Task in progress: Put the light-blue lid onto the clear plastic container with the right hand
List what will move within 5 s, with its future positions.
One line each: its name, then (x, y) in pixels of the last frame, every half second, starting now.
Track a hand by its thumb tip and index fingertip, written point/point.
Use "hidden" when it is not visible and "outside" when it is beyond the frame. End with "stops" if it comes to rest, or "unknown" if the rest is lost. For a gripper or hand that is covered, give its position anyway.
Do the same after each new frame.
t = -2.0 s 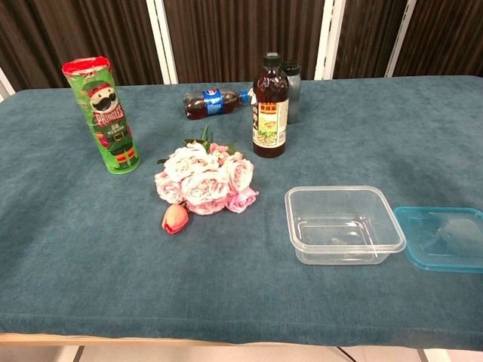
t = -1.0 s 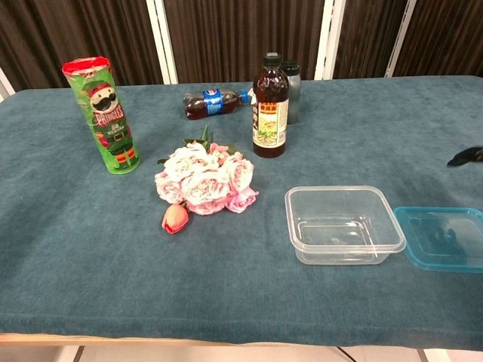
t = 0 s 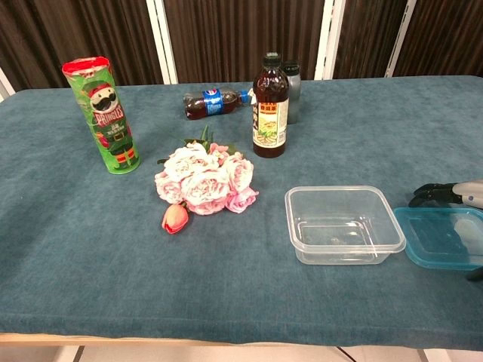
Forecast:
light-blue lid: (457, 238) (457, 237) (457, 235) (453, 226) (450, 192) (390, 167) (353, 187) (355, 206) (352, 208) stops
right robot hand: (467, 278)/(409, 206) (466, 275)/(411, 205) (464, 274)/(411, 204) (460, 264)/(409, 194) (454, 227)/(406, 154) (398, 206)/(355, 131) (360, 227)/(319, 151) (362, 246)/(320, 170) (357, 249)/(317, 174) stops

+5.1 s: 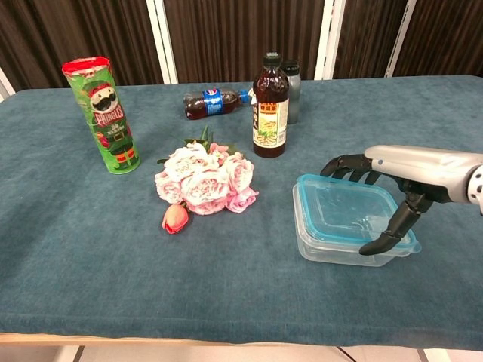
right robot hand: (359, 252)/(320, 176) (356, 256)/(317, 180) (355, 260)/(316, 183) (357, 260)/(316, 184) (360, 260)/(317, 185) (365, 261)/(317, 179) (375, 258)/(323, 178) (383, 255)/(328, 175) (400, 240)/(341, 169) (400, 219)/(346, 169) (392, 223)/(346, 186)

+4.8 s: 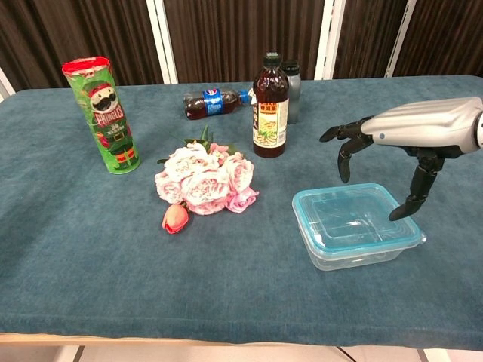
right robot hand: (389, 219)/(345, 182) (397, 229)/(346, 192) (396, 232)/(346, 196) (393, 233)/(346, 199) (388, 230)/(340, 193) (358, 222)/(312, 182) (349, 234)/(307, 196) (344, 241)/(304, 205) stops

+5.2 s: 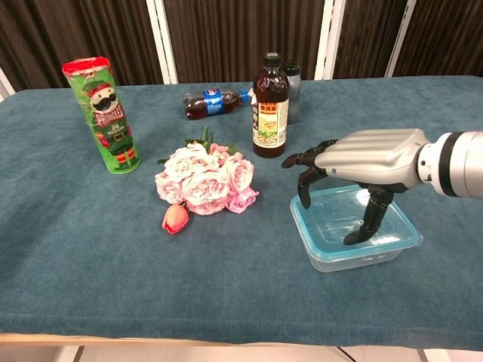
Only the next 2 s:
right robot hand: (344, 243)/(306, 208) (344, 244)/(307, 210) (358, 231)/(313, 191) (478, 181)/(419, 78) outside

